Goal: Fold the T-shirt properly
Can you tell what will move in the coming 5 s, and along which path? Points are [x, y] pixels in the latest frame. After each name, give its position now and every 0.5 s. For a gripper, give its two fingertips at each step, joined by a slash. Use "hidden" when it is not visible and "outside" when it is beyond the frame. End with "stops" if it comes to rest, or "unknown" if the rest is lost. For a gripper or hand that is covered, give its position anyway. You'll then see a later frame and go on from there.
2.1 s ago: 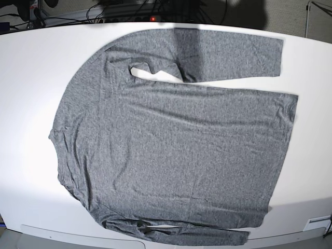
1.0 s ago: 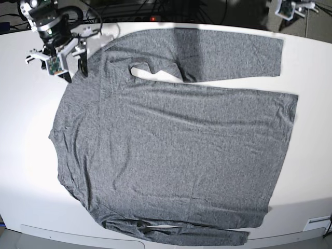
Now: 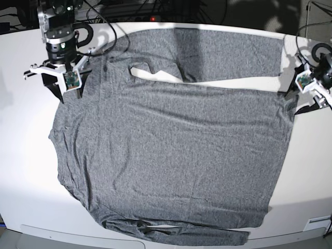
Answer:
grey long-sleeved T-shirt: [173, 137] [173, 137] [173, 137] [173, 137] [172, 137] [172, 137] [172, 137] [172, 137] [172, 139] [171, 144] [170, 149]
robot's left gripper: [295, 112]/[287, 98] [289, 104]/[287, 90] [289, 103]/[288, 90] [287, 93]/[287, 93] [279, 93]/[279, 93] [276, 94]/[275, 93] [275, 94]/[275, 93] [275, 94]/[275, 93] [276, 94]/[276, 94] [281, 100]/[281, 100] [286, 131]/[286, 131]
robot's right gripper: [84, 96]/[69, 102] [82, 100]/[68, 106] [82, 100]/[68, 106] [104, 101]/[91, 109] [90, 56]/[79, 75] [85, 53]/[79, 73] [96, 44]/[94, 63] [96, 46]/[96, 47] [104, 49]/[103, 50] [108, 79]/[108, 79] [111, 112]/[111, 112]

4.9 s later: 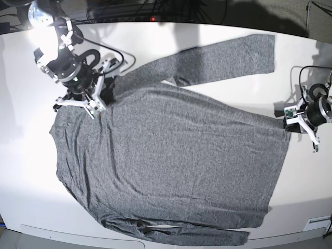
grey long-sleeved T-shirt: [171, 148] [169, 153] [168, 160] [166, 166] [165, 167] [165, 168] stops
robot's left gripper: [287, 128]/[287, 127] [277, 133]/[277, 133] [288, 153]/[288, 153] [289, 153]/[289, 152] [291, 162]/[291, 162] [285, 169]/[285, 169] [272, 167]/[272, 166] [277, 174]/[276, 173] [277, 174]/[277, 173] [273, 169]/[273, 169] [276, 173]/[275, 173]
robot's right gripper: [108, 106]/[108, 107] [120, 134]/[119, 135] [111, 150]/[111, 150] [83, 158]/[83, 158] [77, 160]/[76, 160] [75, 173]/[75, 173] [80, 171]/[79, 171] [77, 178]/[76, 178] [77, 180]/[76, 180] [82, 175]/[81, 175] [81, 191]/[80, 191]

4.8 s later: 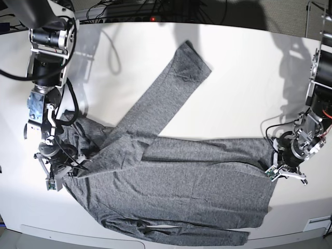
robot's left gripper: [272, 175]/[272, 175] [271, 173]/[271, 173] [272, 172]/[272, 172] [272, 172]/[272, 172] [284, 186]/[276, 177] [288, 190]/[278, 183] [288, 195]/[275, 189] [251, 144]/[237, 134] [215, 90]/[199, 80] [182, 66]/[167, 54] [170, 54]/[159, 41]
robot's right gripper: [80, 180]/[80, 180] [93, 186]/[92, 186] [91, 186]/[90, 186] [93, 188]/[80, 189] [76, 189]/[63, 188] [91, 189]/[78, 190] [95, 205]/[83, 207] [65, 171]/[54, 174] [52, 154]/[41, 157] stops

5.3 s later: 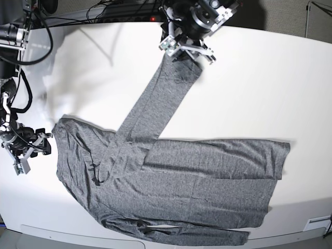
grey long-sleeved T-shirt: [165, 171] [165, 172] [165, 173] [165, 176] [166, 179] [166, 183] stops
robot's left gripper: [172, 59]/[162, 47] [175, 58]/[175, 58] [182, 75]/[182, 74] [188, 98]/[187, 98] [219, 144]/[219, 143] [236, 164]/[235, 164] [254, 180]/[254, 180] [253, 193]/[253, 193] [258, 186]/[258, 186] [261, 192]/[261, 191] [273, 199]/[265, 194]
robot's right gripper: [53, 157]/[42, 159] [53, 157]/[42, 159] [53, 157]/[42, 160] [54, 157]/[43, 160] [70, 157]/[59, 160] [72, 159]/[61, 161] [77, 160]/[66, 162] [86, 161]/[75, 163] [87, 161]/[76, 163] [94, 161]/[83, 163] [93, 172]/[82, 173]

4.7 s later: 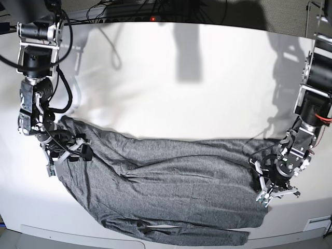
grey long-sleeved T-shirt: [166, 184] [166, 184] [166, 184] [165, 184] [165, 184] [165, 179] [167, 165] [173, 143] [179, 123] [181, 114] [180, 110]
robot's left gripper: [263, 195]/[258, 191] [274, 190]/[265, 187] [259, 163]/[251, 159] [257, 155]/[249, 151] [255, 149]/[247, 146] [258, 140]/[250, 138] [271, 117]/[264, 113] [285, 89]/[277, 85] [302, 61]/[295, 58] [298, 53]/[291, 49] [296, 46]/[288, 43]
robot's right gripper: [94, 163]/[83, 165] [94, 174]/[83, 175] [122, 171]/[109, 172] [112, 154]/[99, 155] [106, 142]/[95, 143] [99, 135]/[88, 137] [95, 109]/[84, 113] [99, 75]/[87, 81] [105, 57]/[93, 64] [106, 37]/[94, 44] [103, 33]/[91, 40]

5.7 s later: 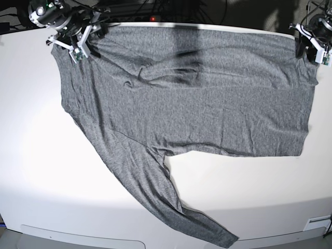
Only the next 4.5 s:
grey long-sleeved T-shirt: [179, 104] [187, 103] [192, 102] stops
robot's left gripper: [295, 46]/[288, 42] [302, 46]/[294, 42] [313, 48]/[305, 45] [312, 49]/[305, 46] [308, 56]/[300, 51] [323, 55]/[315, 50] outside/[329, 75] outside outside outside/[327, 163]
robot's right gripper: [99, 33]/[86, 40] [97, 48]/[84, 55] [100, 55]/[86, 62] [110, 57]/[97, 63] [98, 59]/[85, 64] [98, 59]/[85, 64] [97, 60]/[84, 66] [105, 95]/[90, 101] [109, 133]/[94, 137] [112, 131]/[97, 135]

